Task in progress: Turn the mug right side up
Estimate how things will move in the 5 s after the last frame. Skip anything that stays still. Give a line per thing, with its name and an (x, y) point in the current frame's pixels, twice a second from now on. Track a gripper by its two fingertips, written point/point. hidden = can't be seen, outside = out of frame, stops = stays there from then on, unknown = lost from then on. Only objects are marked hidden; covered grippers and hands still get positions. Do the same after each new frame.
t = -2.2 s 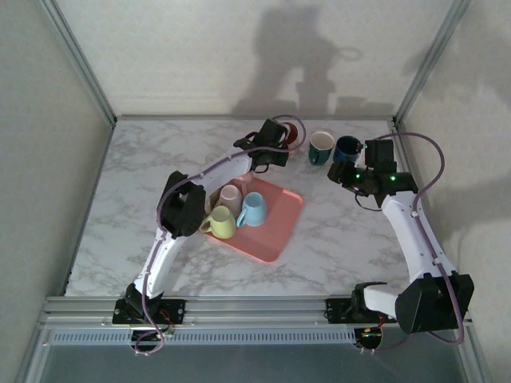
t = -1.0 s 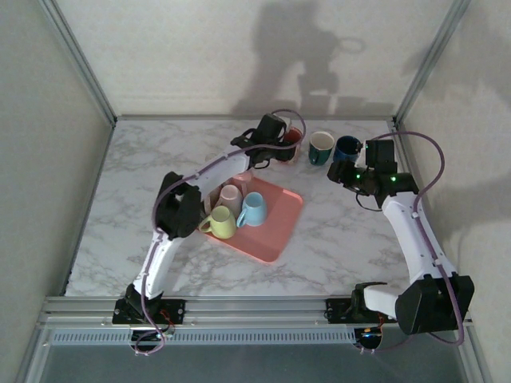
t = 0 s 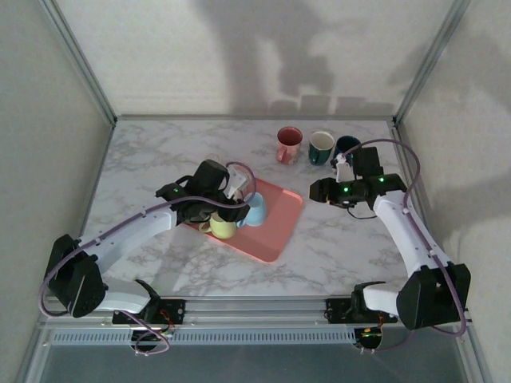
light blue mug: (253, 209) (253, 209) (255, 209) (260, 208) (266, 207) (268, 207) (268, 206) (266, 203) (267, 185) (266, 165) (266, 152)
robot's left gripper: (233, 198)/(246, 208) (237, 206)/(250, 215) (241, 206)/(253, 215) (248, 202)/(260, 210) (255, 205)/(264, 212) (256, 209)/(262, 214) (257, 212)/(261, 215) (257, 211)/(259, 213) (257, 194)/(260, 196) (259, 176)/(262, 177) (263, 166)/(265, 166)
robot's right gripper: (310, 195)/(323, 198) (309, 194)/(321, 197) (308, 191)/(320, 195) (308, 194)/(320, 198) (309, 195)/(321, 198) (309, 195)/(321, 198) (309, 195)/(321, 198) (309, 194)/(322, 198) (309, 192)/(320, 196) (299, 186)/(305, 190) (295, 181)/(297, 185)

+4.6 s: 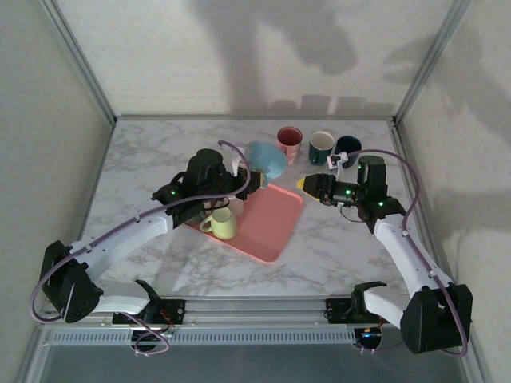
light blue mug: (266, 160) (266, 150) (265, 143) (263, 141) (261, 140) (259, 140) (277, 147) (299, 157) (322, 166) (330, 170) (333, 171)
robot's left gripper: (259, 174)/(262, 175) (264, 164)/(266, 164) (264, 156)/(266, 156) (263, 155)/(265, 155) (262, 156)/(263, 155) (260, 155)/(261, 154) (254, 159)/(262, 158) (251, 164)/(263, 165) (241, 170)/(258, 175) (237, 175)/(255, 180) (236, 177)/(254, 182)
robot's right gripper: (298, 184)/(303, 189) (294, 179)/(296, 184) (284, 171)/(284, 176) (274, 164)/(273, 171) (265, 157)/(263, 164) (264, 157)/(264, 157) (270, 159)/(270, 160) (290, 164)/(291, 165) (325, 183)/(328, 183) (335, 189)/(338, 188) (333, 185)/(336, 185)

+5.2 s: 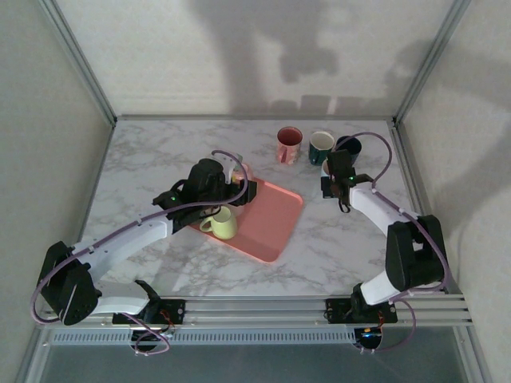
yellow-green mug: (223, 223) (223, 223) (223, 223) (223, 223) (224, 223) (227, 223) (233, 223) (240, 224) stops
robot's left gripper: (235, 178)/(254, 183) (235, 180)/(253, 185) (232, 180)/(251, 185) (221, 192)/(241, 197) (212, 206)/(233, 209) (208, 216)/(228, 217) (222, 216)/(240, 217) (223, 199)/(241, 208) (216, 207)/(225, 224) (219, 217)/(227, 231) (223, 216)/(229, 228)
robot's right gripper: (333, 186)/(336, 186) (330, 183)/(333, 183) (326, 176)/(339, 177) (315, 189)/(328, 189) (310, 194)/(323, 193) (308, 192)/(321, 192) (308, 191)/(320, 191) (306, 190)/(318, 190) (305, 187)/(316, 186) stops

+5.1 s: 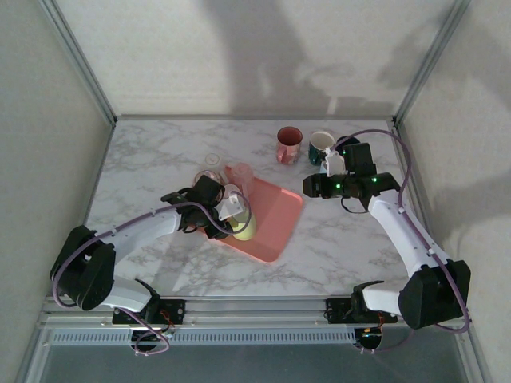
yellow-green mug: (242, 224) (243, 225) (244, 225) (253, 194) (250, 159) (247, 146) (244, 137) (249, 138) (250, 137) (254, 139) (273, 140)
robot's left gripper: (224, 217)/(229, 229) (226, 223)/(229, 229) (229, 224)/(230, 226) (237, 203)/(238, 204) (243, 172)/(245, 172) (242, 160)/(243, 160) (246, 155)/(246, 154) (250, 157)/(251, 156) (251, 155)/(252, 154) (250, 158)/(257, 153) (238, 150)/(246, 147)
robot's right gripper: (304, 187)/(315, 186) (303, 186)/(314, 185) (305, 184)/(316, 184) (301, 184)/(312, 184) (296, 177)/(303, 178) (285, 172)/(288, 176) (266, 167)/(269, 171) (258, 157)/(259, 160) (256, 156)/(257, 157) (259, 160)/(260, 160) (279, 157)/(281, 158)

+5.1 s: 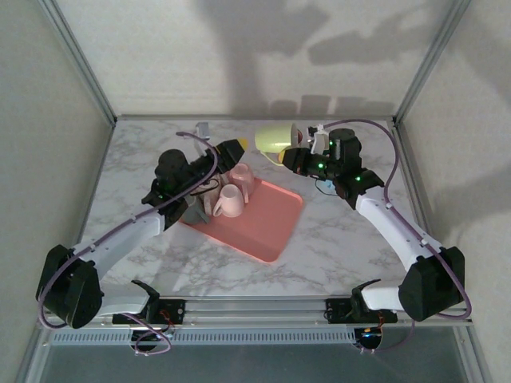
yellow-green mug: (277, 140) (288, 142) (323, 147) (360, 154) (370, 162) (363, 167) (359, 171) (359, 171) (359, 171) (359, 171) hidden
robot's left gripper: (237, 144)/(245, 141) (240, 142)/(248, 139) (230, 152)/(243, 151) (233, 149)/(247, 149) (230, 153)/(245, 154) (228, 154)/(243, 155) (228, 155)/(244, 155) (228, 155)/(244, 156) (220, 159)/(237, 159) (202, 177)/(220, 178) (195, 198)/(209, 197)
robot's right gripper: (280, 157)/(282, 158) (286, 158)/(288, 159) (322, 164)/(325, 165) (367, 168)/(370, 169) (366, 173)/(369, 174) (362, 178)/(365, 179) (360, 183)/(362, 184) (356, 182)/(364, 184) (351, 173)/(364, 177) (319, 180)/(330, 183) (308, 184)/(317, 188)

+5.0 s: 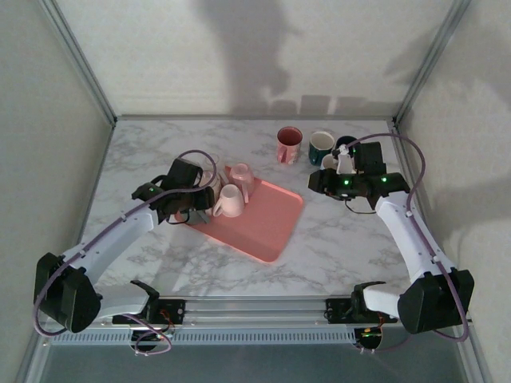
large pearly pink mug: (208, 191) (208, 191) (208, 191) (208, 191) (209, 190) (209, 189) (209, 178) (214, 148) (221, 134) (230, 130) (238, 125)
robot's left gripper: (195, 198)/(209, 197) (199, 198)/(209, 196) (202, 200)/(212, 199) (202, 200)/(211, 199) (205, 200)/(214, 198) (206, 199)/(212, 198) (203, 191)/(208, 191) (202, 164)/(207, 163) (222, 151)/(225, 150) (231, 143)/(231, 141) (234, 143)/(235, 141)
robot's right gripper: (308, 184)/(318, 188) (301, 185)/(311, 189) (300, 184)/(309, 189) (300, 184)/(309, 188) (300, 183)/(310, 188) (301, 183)/(310, 188) (300, 183)/(309, 187) (293, 181)/(300, 187) (285, 175)/(289, 180) (273, 166)/(274, 170) (256, 161)/(257, 165)

